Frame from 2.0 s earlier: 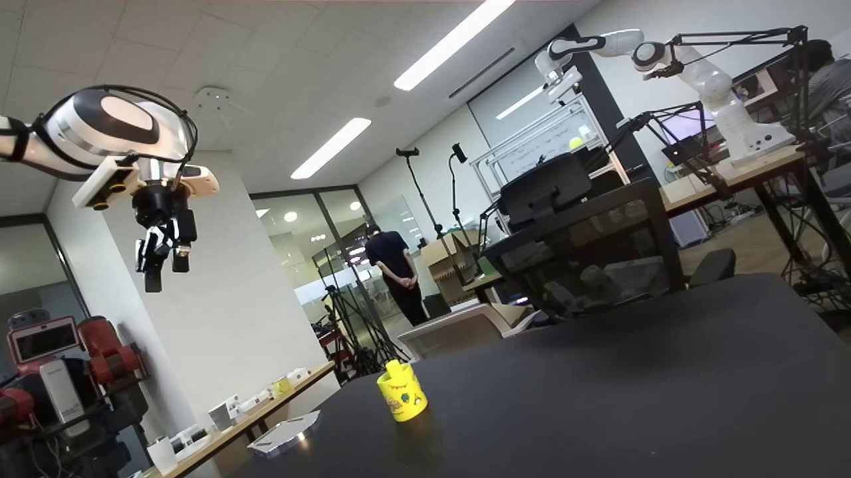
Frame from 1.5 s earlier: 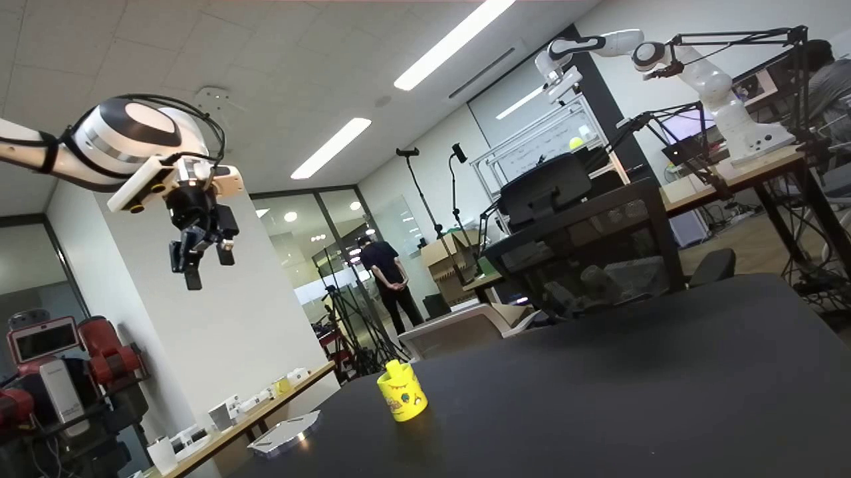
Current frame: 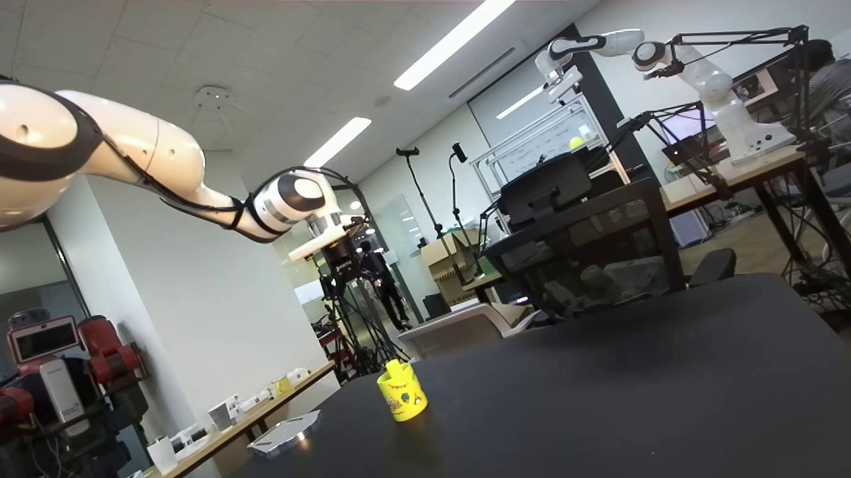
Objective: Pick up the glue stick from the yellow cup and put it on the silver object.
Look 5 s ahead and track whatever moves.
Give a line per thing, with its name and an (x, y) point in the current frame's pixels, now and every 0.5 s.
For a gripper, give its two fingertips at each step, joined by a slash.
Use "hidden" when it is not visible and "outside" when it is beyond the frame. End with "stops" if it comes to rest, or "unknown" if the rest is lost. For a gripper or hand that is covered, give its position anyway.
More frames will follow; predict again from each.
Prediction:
green and yellow glue stick: (400, 389) (400, 389) (400, 389) (400, 389) (400, 389) (400, 389) (390, 381) (370, 365) (350, 349) (324, 331) (320, 324)
gripper: (380, 298)/(350, 313) (383, 302)/(352, 317) (390, 326)/(359, 340) (399, 353)/(366, 366) (405, 359)/(372, 374) (406, 361)/(378, 373) (401, 369)/(389, 374) (395, 361)/(384, 366) (349, 328)/(337, 333) (313, 301)/(301, 308) (311, 303)/(299, 309)

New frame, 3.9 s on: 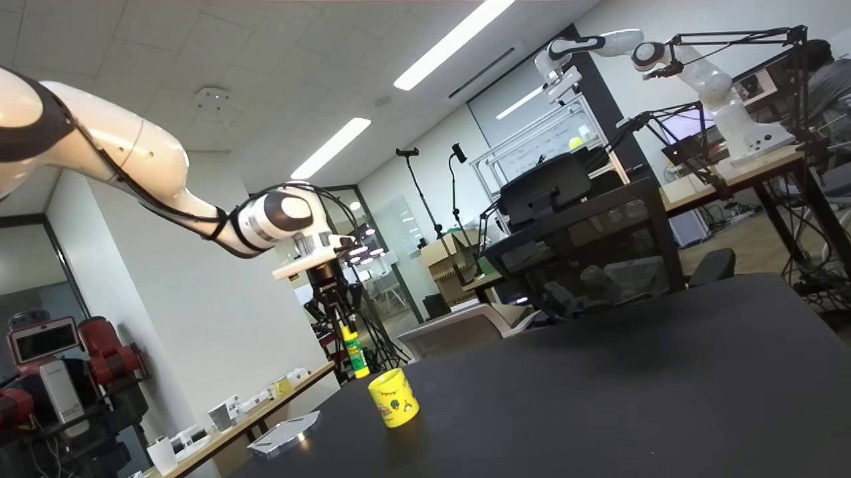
green and yellow glue stick: (354, 352) (328, 334) (318, 323) (331, 325) (318, 347) (303, 364) (306, 364) (300, 378) (287, 383) (284, 391) (284, 397)
gripper: (355, 334)/(343, 338) (316, 301)/(304, 308) (311, 303)/(299, 309) (328, 304)/(316, 310) (322, 331)/(311, 336) (301, 349)/(291, 355) (307, 347)/(296, 353) (300, 360)/(290, 366) (285, 366)/(277, 373) (284, 375)/(277, 382) (285, 385)/(278, 392)

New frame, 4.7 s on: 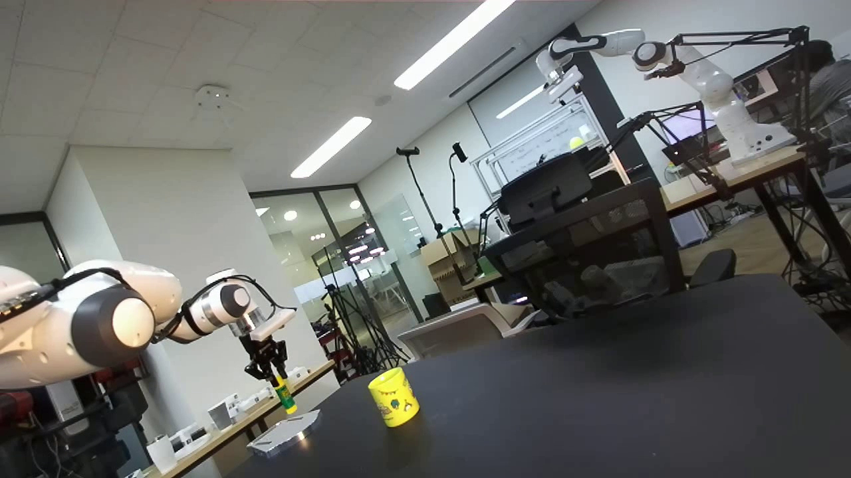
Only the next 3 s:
gripper: (284, 378)/(277, 385) (286, 388)/(279, 394) (289, 391)/(282, 398) (290, 395)/(283, 402) (290, 396)/(283, 403) (292, 388)/(275, 404) (291, 379)/(271, 398)

